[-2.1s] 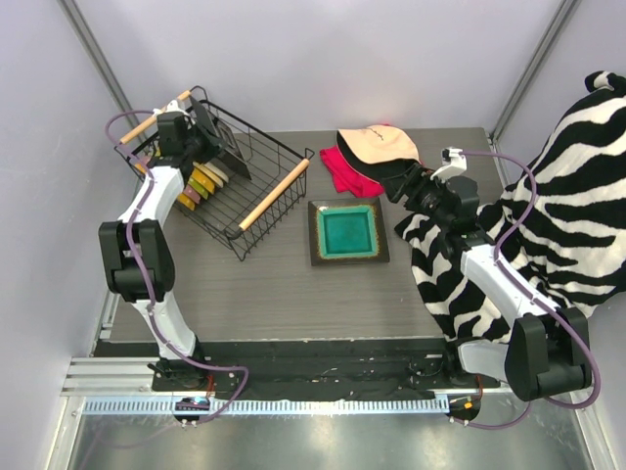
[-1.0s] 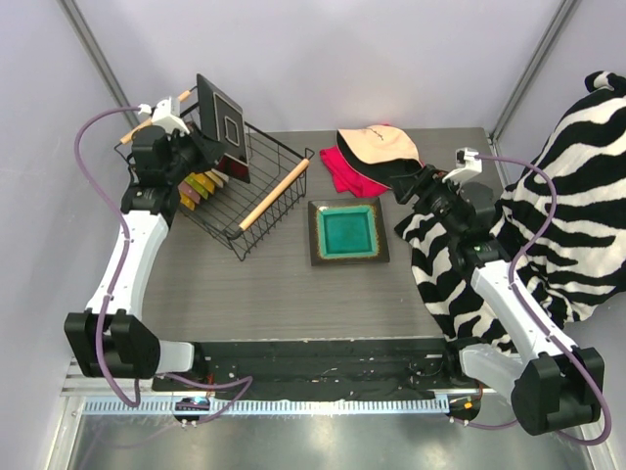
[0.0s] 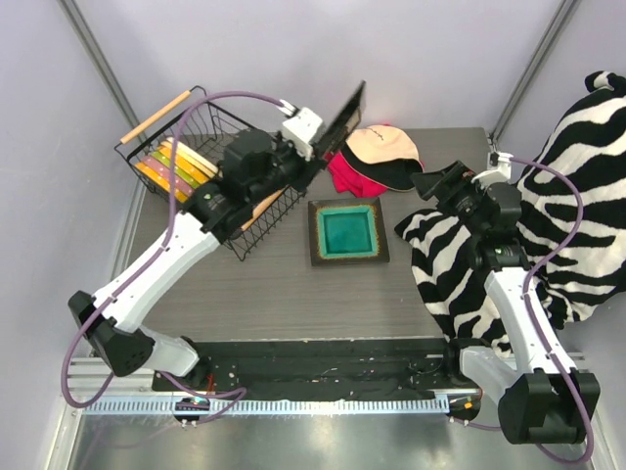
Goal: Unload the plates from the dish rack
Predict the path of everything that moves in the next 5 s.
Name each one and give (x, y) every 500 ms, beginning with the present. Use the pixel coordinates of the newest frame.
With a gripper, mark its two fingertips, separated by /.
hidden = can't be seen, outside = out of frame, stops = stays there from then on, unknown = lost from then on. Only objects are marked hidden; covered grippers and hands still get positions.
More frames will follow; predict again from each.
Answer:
square floral plate: (338, 127) (368, 167) (374, 186) (372, 197) (367, 207) (361, 222) (358, 231) (358, 240) (359, 246) (357, 242) (355, 236)
robot's left gripper: (322, 156)/(325, 158) (350, 192)/(353, 195) (349, 206)/(351, 209) (346, 219)/(347, 222) (347, 224)/(348, 228) (348, 240)/(349, 243) (345, 245)/(347, 253) (343, 237)/(357, 266) (328, 228)/(353, 254) (309, 253)/(338, 258) (315, 269)/(333, 265)
robot's right gripper: (415, 175)/(434, 186) (440, 162)/(454, 182) (416, 147)/(425, 167) (399, 161)/(413, 181) (385, 191)/(398, 208) (388, 218)/(393, 225) (389, 236)/(390, 238) (387, 239)/(388, 242) (387, 248)/(388, 250) (391, 247)/(392, 249) (387, 244)/(388, 245)

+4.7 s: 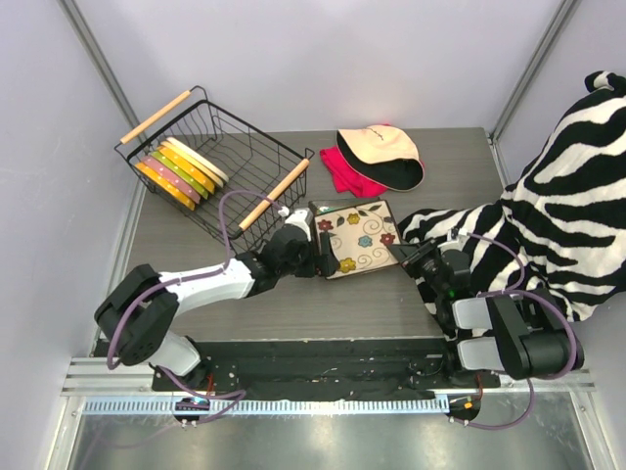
square floral plate: (356, 239) (355, 235) (357, 235) (355, 236) (354, 237) (352, 235) (349, 232) (349, 233) (349, 234) (348, 231) (347, 228)
robot's left gripper: (311, 263)/(338, 264) (322, 267)/(336, 263) (326, 263)/(330, 261) (321, 260)/(325, 259) (316, 261)/(320, 260) (314, 259)/(318, 258) (310, 255)/(317, 253) (289, 261)/(316, 259) (288, 235)/(317, 235) (288, 211)/(319, 215) (275, 205)/(307, 209)
robot's right gripper: (389, 245)/(391, 247) (387, 243)/(388, 245) (388, 243)/(389, 245) (382, 242)/(388, 250) (391, 240)/(399, 246) (388, 243)/(390, 245) (387, 240)/(389, 242) (396, 235)/(410, 241) (365, 251)/(379, 251) (340, 277)/(353, 275) (333, 265)/(347, 263)

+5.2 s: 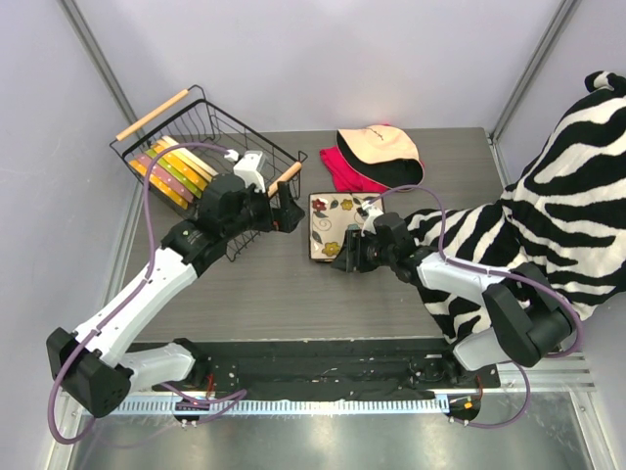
robot's left gripper: (271, 207)/(303, 211) (239, 197)/(274, 198) (193, 184)/(227, 168) (203, 173)/(227, 151) (204, 162)/(230, 141) (201, 168)/(226, 147) (200, 164)/(224, 144) (198, 161)/(218, 143) (191, 153)/(208, 136) (176, 141)/(187, 127) (177, 138)/(182, 133)
robot's right gripper: (332, 264)/(346, 262) (330, 246)/(344, 244) (345, 193)/(359, 193) (352, 177)/(366, 178) (355, 177)/(369, 179) (357, 177)/(371, 179) (357, 177)/(371, 180) (355, 180)/(369, 182) (354, 181)/(368, 184) stops

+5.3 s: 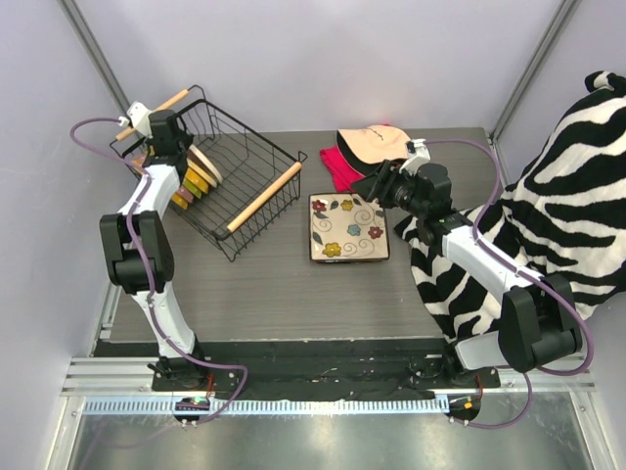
round pink and cream plate: (197, 158) (204, 154) (211, 148) (212, 147) (212, 147) (212, 147) (212, 147) (209, 148) (203, 151) (198, 155) (197, 160)
robot's left gripper: (179, 137)/(182, 134) (197, 133)/(199, 130) (197, 101)/(197, 101) (220, 136)/(228, 128) (228, 145)/(245, 139) (228, 149)/(240, 144) (222, 142)/(237, 138) (217, 147)/(234, 146) (203, 161)/(221, 158) (197, 151)/(206, 147) (194, 154)/(201, 150)

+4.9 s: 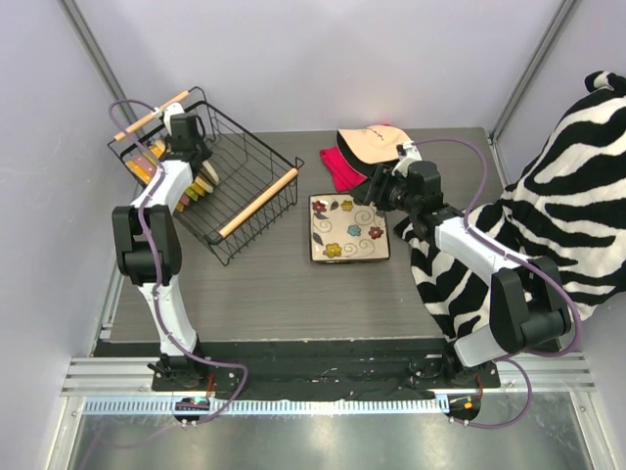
round pink and cream plate: (196, 159) (200, 163) (206, 158) (209, 149) (227, 161) (238, 172) (243, 180) (246, 186) (244, 195) (243, 191) (239, 186)
robot's left gripper: (194, 153)/(201, 150) (191, 141)/(196, 139) (201, 138)/(205, 137) (201, 127)/(206, 126) (225, 144)/(231, 143) (240, 156)/(246, 157) (257, 166)/(262, 170) (264, 180)/(268, 184) (271, 190)/(274, 196) (273, 187)/(285, 202) (275, 173)/(296, 194)
robot's right gripper: (351, 192)/(366, 194) (351, 191)/(366, 193) (352, 187)/(367, 189) (351, 187)/(365, 190) (291, 143)/(304, 148) (254, 144)/(268, 156) (249, 149)/(263, 164) (253, 164)/(265, 177) (265, 178)/(268, 182) (263, 175)/(266, 179) (261, 174)/(263, 177)

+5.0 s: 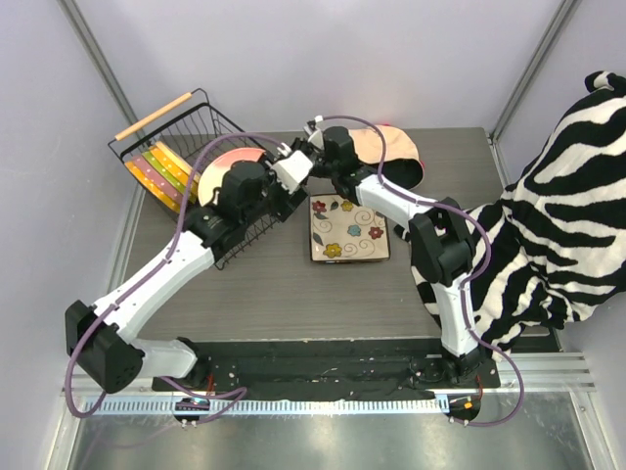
round pink and cream plate: (239, 186) (249, 182) (271, 178) (301, 183) (326, 236) (312, 266) (293, 273) (282, 279) (276, 280) (273, 281) (271, 281)
robot's left gripper: (275, 173)/(296, 194) (202, 149)/(234, 149) (196, 168)/(219, 156) (195, 170)/(220, 158) (196, 170)/(221, 160) (199, 170)/(224, 161) (202, 170)/(228, 163) (203, 171)/(229, 163) (205, 172)/(231, 165) stops
robot's right gripper: (261, 174)/(263, 177) (269, 164)/(271, 167) (288, 158)/(290, 160) (323, 161)/(324, 163) (349, 221)/(351, 222) (328, 250)/(331, 251) (308, 255)/(311, 257) (296, 261)/(299, 262) (293, 263)/(296, 264) (285, 262)/(289, 263) (286, 265)/(293, 266)

